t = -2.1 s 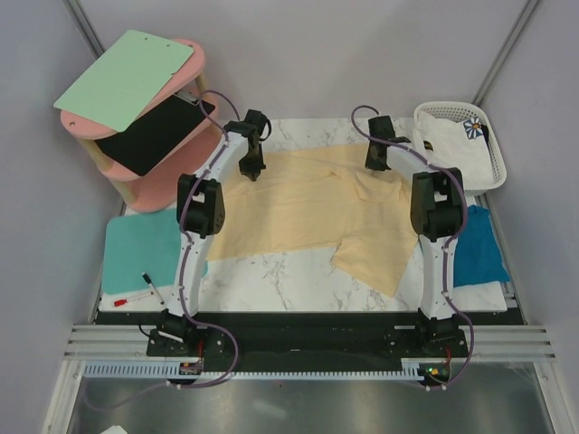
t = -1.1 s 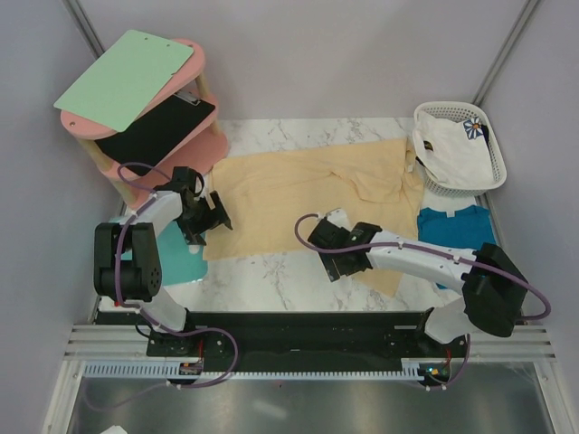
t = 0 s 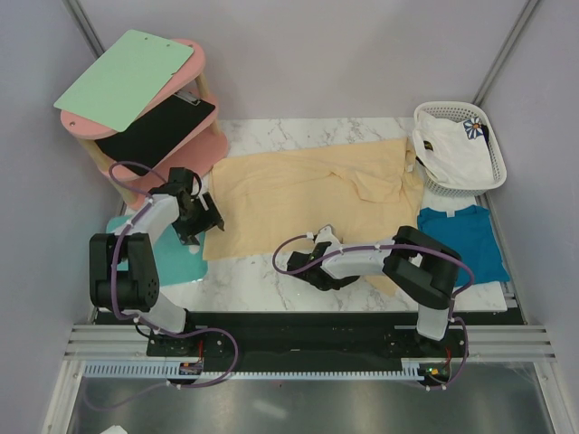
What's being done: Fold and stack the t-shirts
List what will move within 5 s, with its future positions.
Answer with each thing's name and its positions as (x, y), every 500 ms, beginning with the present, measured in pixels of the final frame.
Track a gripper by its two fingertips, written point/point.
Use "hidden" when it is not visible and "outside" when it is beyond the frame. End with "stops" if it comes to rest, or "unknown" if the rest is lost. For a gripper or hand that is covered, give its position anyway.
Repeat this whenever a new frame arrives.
pale yellow t-shirt: (321, 206) (321, 206) (321, 206) (321, 206) (321, 206) (321, 206) (320, 203) (317, 195) (315, 186) (313, 180) (313, 179)
robot's left gripper: (199, 242)/(222, 229) (196, 252)/(215, 242) (214, 252)/(214, 252) (213, 238)/(213, 238) (214, 240)/(214, 240) (214, 240)/(214, 240) (214, 239)/(214, 239) (216, 217)/(216, 217) (219, 206)/(219, 206) (222, 200)/(222, 200) (221, 193)/(221, 193)
robot's right gripper: (359, 271)/(359, 271) (357, 270)/(357, 270) (354, 268)/(354, 268) (349, 258)/(358, 255) (345, 274)/(365, 265) (353, 266)/(356, 265) (358, 260)/(358, 260) (362, 221)/(362, 221) (365, 182)/(365, 182) (366, 150)/(366, 150) (364, 151)/(364, 151)

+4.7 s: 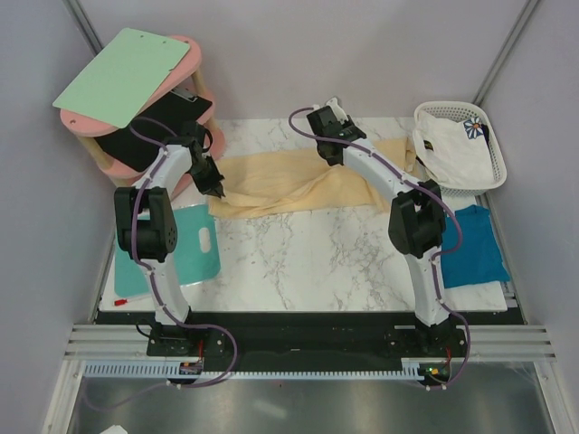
robot's left gripper: (222, 196)/(222, 196) (221, 191)/(221, 191) (204, 194)/(224, 183) (220, 193)/(244, 186) (224, 200)/(247, 194) (224, 207)/(247, 202) (224, 208)/(247, 203) (224, 210)/(246, 205) stops
robot's right gripper: (366, 144)/(366, 144) (362, 152)/(371, 147) (361, 162)/(384, 150) (380, 145)/(407, 144) (364, 153)/(387, 154) (362, 154)/(381, 158) (364, 154)/(374, 157) (366, 152)/(366, 152) (368, 157)/(368, 157) (374, 134)/(385, 136) (373, 159)/(383, 163)

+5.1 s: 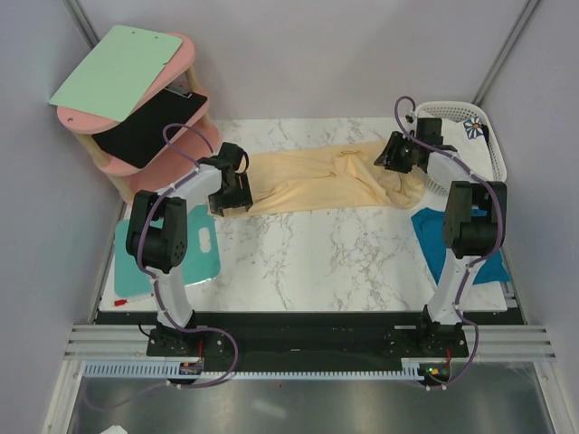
pale yellow t-shirt: (317, 179) (317, 179) (315, 179) (313, 176) (305, 187) (302, 209) (293, 226) stops
robot's left gripper: (223, 214)/(246, 209) (225, 209)/(246, 204) (234, 188)/(234, 188) (236, 198)/(236, 198) (252, 231)/(252, 231) (292, 273)/(292, 273) (308, 276)/(308, 276) (288, 260)/(288, 260) (245, 258)/(270, 256) (252, 254)/(277, 253) (252, 255)/(277, 253)
robot's right gripper: (375, 163)/(384, 166) (342, 176)/(342, 176) (356, 195)/(356, 195) (363, 185)/(363, 185) (359, 173)/(359, 173) (331, 167)/(331, 167) (306, 177)/(306, 177) (319, 186)/(320, 186) (324, 260)/(331, 259) (329, 296)/(335, 296) (324, 305)/(332, 306)

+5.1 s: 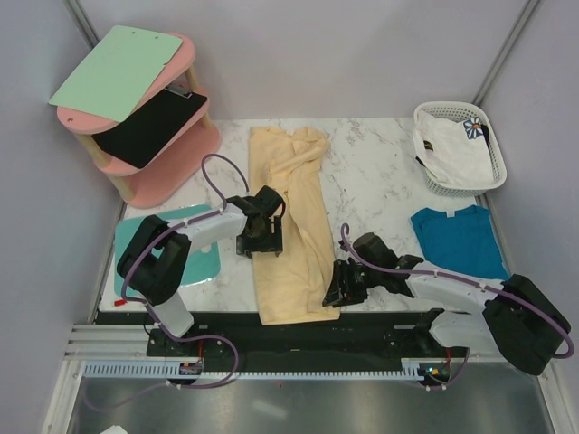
robot's left gripper: (251, 255)/(276, 254) (248, 256)/(273, 254) (242, 254)/(267, 252) (235, 249)/(260, 246) (236, 230)/(261, 227) (245, 184)/(268, 179) (258, 174)/(273, 169) (273, 163)/(273, 163) (261, 156)/(278, 150) (259, 171)/(274, 166) (271, 174)/(271, 174)
robot's right gripper: (323, 304)/(331, 305) (319, 309)/(323, 310) (304, 309)/(304, 309) (288, 328)/(290, 327) (286, 251)/(303, 246) (291, 181)/(307, 179) (314, 170)/(330, 171) (319, 176)/(334, 177) (319, 184)/(335, 185) (320, 183)/(336, 185) (323, 180)/(341, 182)

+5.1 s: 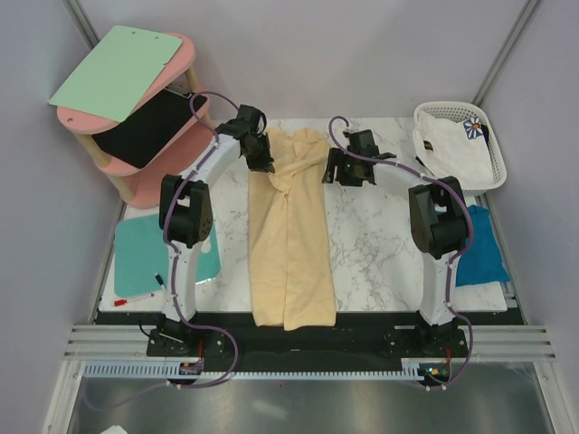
robot's left gripper: (274, 171)/(274, 171) (264, 148)/(264, 148) (244, 181)/(264, 173) (248, 190)/(270, 184) (250, 207)/(272, 202) (252, 207)/(273, 202) (252, 207)/(274, 203) (253, 208)/(275, 204) (261, 219)/(283, 217) (251, 215)/(274, 213) (255, 169)/(277, 163)
robot's right gripper: (324, 181)/(341, 183) (324, 187)/(342, 189) (322, 182)/(340, 184) (310, 137)/(323, 143) (308, 143)/(317, 149) (313, 148)/(323, 155) (313, 155)/(322, 161) (315, 153)/(315, 153) (294, 124)/(300, 128) (289, 138)/(304, 144) (305, 133)/(306, 133)

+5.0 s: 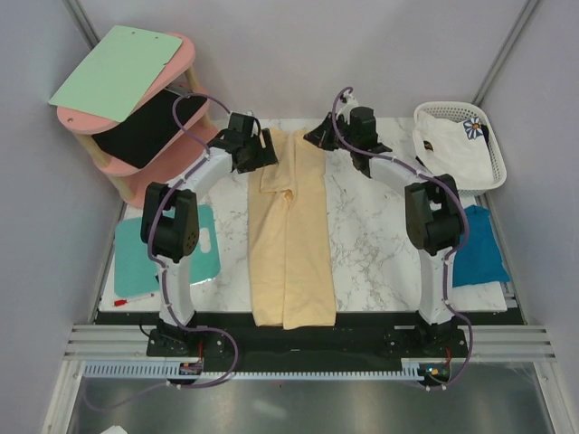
robot's left gripper: (256, 168)/(278, 162) (263, 161)/(280, 155) (268, 160)/(275, 157) (270, 160)/(270, 160) (254, 152)/(254, 152) (235, 160)/(253, 152) (227, 188)/(251, 176) (243, 272)/(269, 262) (237, 305)/(262, 294) (241, 309)/(267, 303) (245, 320)/(265, 316)
robot's right gripper: (305, 138)/(305, 138) (301, 175)/(301, 175) (302, 178)/(302, 178) (301, 178)/(301, 178) (300, 178)/(300, 178) (303, 180)/(304, 180) (317, 176)/(338, 174) (322, 270)/(342, 269) (330, 304)/(344, 304) (332, 317)/(344, 318) (327, 321)/(336, 322)

